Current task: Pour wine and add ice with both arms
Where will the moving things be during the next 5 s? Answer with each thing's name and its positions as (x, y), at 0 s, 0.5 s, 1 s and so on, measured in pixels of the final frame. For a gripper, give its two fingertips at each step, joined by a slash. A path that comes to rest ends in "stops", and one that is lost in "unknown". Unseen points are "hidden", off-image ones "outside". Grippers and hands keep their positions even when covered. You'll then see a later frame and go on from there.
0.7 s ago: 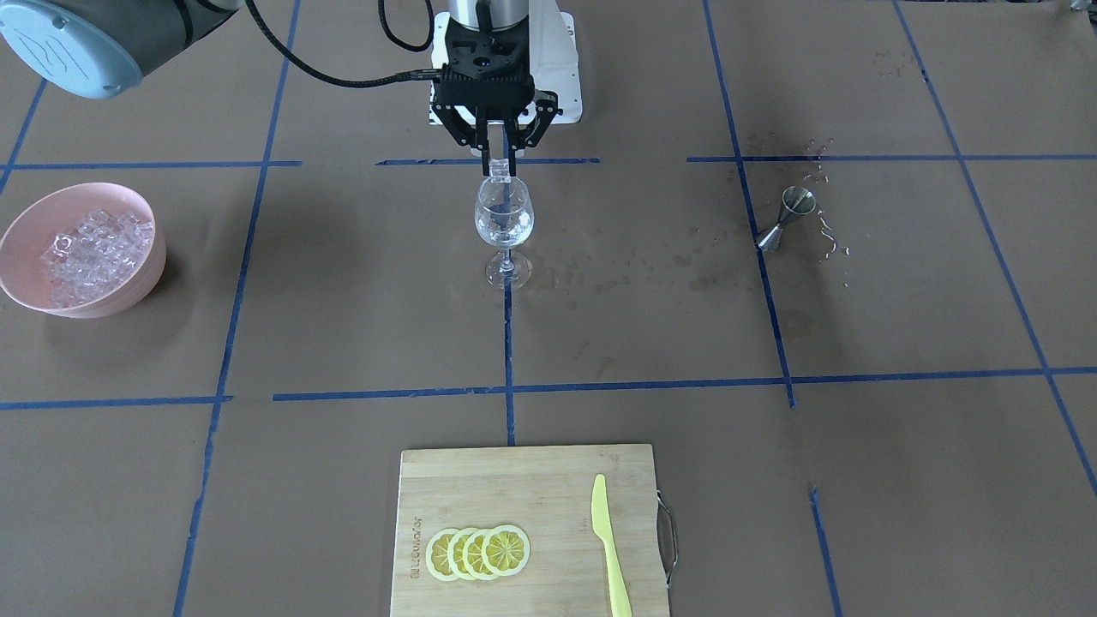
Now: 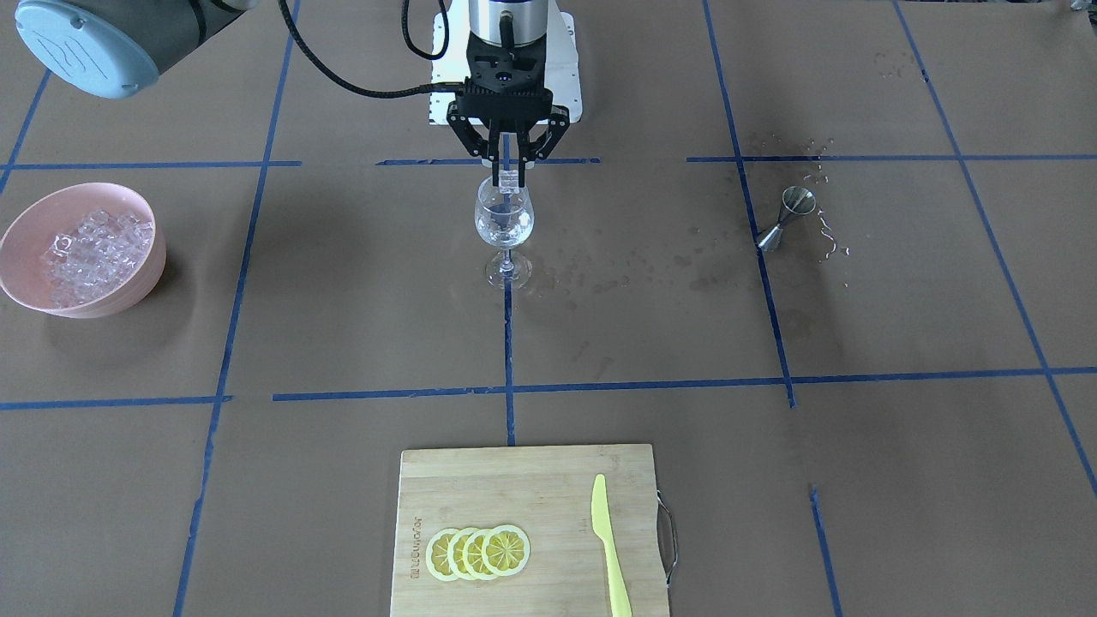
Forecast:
clear ice cube: (507, 178) (505, 207) (504, 225) stops
robot's right gripper: (520, 182)/(500, 181) (515, 190)/(495, 189) (538, 182)/(479, 180) (510, 189)/(435, 189) (341, 234)/(252, 243) (101, 265)/(0, 287) outside outside outside outside outside

